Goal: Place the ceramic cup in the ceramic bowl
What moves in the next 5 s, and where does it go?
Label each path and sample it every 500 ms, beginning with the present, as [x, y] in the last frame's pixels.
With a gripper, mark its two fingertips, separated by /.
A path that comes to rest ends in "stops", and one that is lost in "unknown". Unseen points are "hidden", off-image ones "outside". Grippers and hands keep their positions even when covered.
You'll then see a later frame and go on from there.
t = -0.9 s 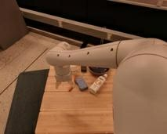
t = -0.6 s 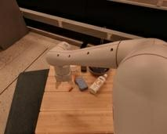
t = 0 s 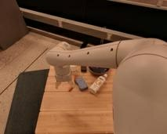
white ceramic cup: [73, 66] [73, 66] [73, 66] [73, 66] [73, 66] [73, 66] [73, 66] [73, 66] [73, 64] [77, 59] [84, 54]
robot's right gripper: [58, 88]/[75, 87] [58, 88]/[75, 87] [58, 88]/[75, 87] [69, 76]/[84, 76] [76, 66]/[90, 66] [76, 63]/[89, 60] [73, 65]/[84, 61] [72, 66]/[81, 63] [78, 65]/[79, 65] [81, 57]/[82, 57] [93, 53]/[94, 53]

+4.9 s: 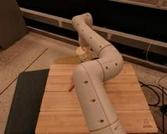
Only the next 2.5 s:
white ceramic cup: [82, 54] [93, 53] [99, 54] [99, 59] [98, 63] [97, 64]
robot's right gripper: [89, 53]/[90, 53] [101, 53]/[102, 53] [104, 56]/[105, 56] [102, 62]/[103, 62] [101, 65]/[102, 65] [99, 66]/[104, 66]

